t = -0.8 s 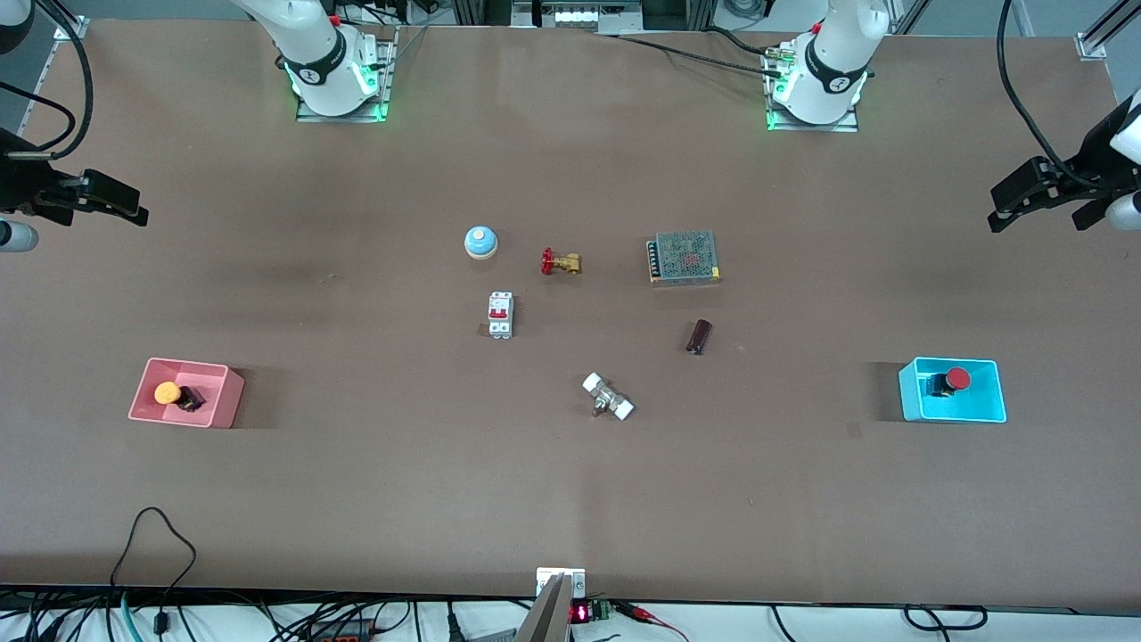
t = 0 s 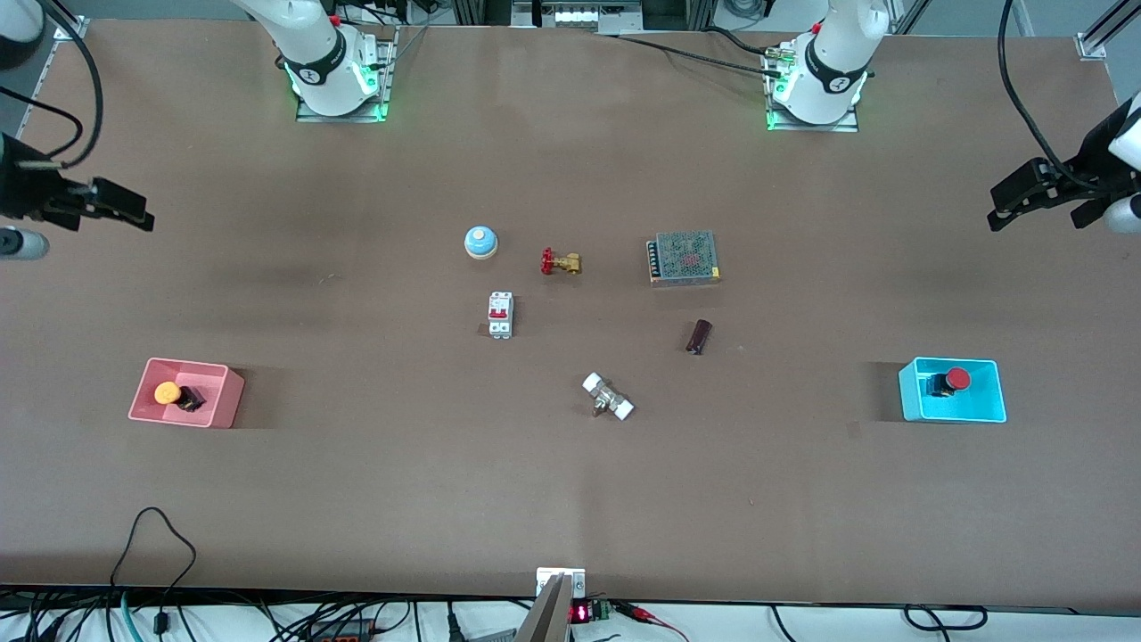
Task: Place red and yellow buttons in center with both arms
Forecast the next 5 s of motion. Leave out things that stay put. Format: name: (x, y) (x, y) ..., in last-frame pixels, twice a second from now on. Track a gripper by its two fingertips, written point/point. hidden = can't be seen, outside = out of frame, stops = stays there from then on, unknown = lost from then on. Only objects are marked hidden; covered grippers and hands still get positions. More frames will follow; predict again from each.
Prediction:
red push button: (952, 382) (952, 382) (952, 382) (952, 382) (952, 382) (952, 382) (957, 384) (977, 385) (942, 378) (881, 367) (809, 351)
robot's left gripper: (993, 225)/(1070, 223) (999, 274)/(1071, 268) (992, 330)/(1056, 329) (950, 377)/(1005, 378) (935, 380)/(986, 382) (939, 380)/(974, 382) (946, 381)/(969, 383) (975, 386)/(1000, 387) (963, 371)/(988, 372) (877, 362)/(901, 360) (796, 348)/(819, 344)
robot's right gripper: (80, 227)/(148, 228) (113, 306)/(177, 308) (120, 351)/(178, 354) (141, 377)/(194, 378) (144, 392)/(197, 392) (152, 390)/(204, 390) (156, 392)/(205, 392) (161, 393)/(204, 392) (168, 393)/(198, 393) stops

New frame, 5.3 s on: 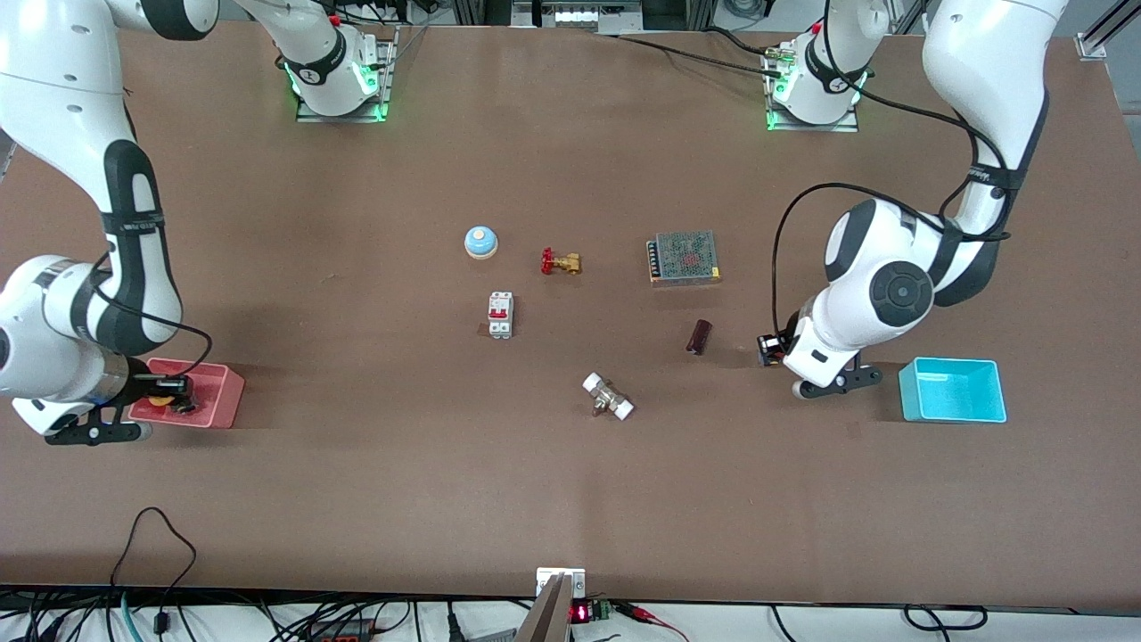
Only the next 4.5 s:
yellow push button: (171, 398) (238, 385) (318, 373) (382, 364) (398, 362) stops
robot's left gripper: (766, 349)/(788, 345) (755, 346)/(776, 342) (750, 351)/(779, 345) (788, 359)/(838, 349) (854, 350)/(909, 336) (881, 332)/(941, 322) (938, 286)/(1007, 279) (968, 255)/(1040, 249) (973, 235)/(1045, 230) (988, 243)/(1063, 239)
robot's right gripper: (162, 393)/(184, 393) (168, 379)/(192, 376) (321, 371)/(344, 368) (373, 362)/(394, 361) (387, 360)/(407, 359) (388, 358)/(411, 357) (348, 366)/(400, 366) (256, 333)/(315, 338) (101, 290)/(166, 292) (58, 260)/(129, 262)

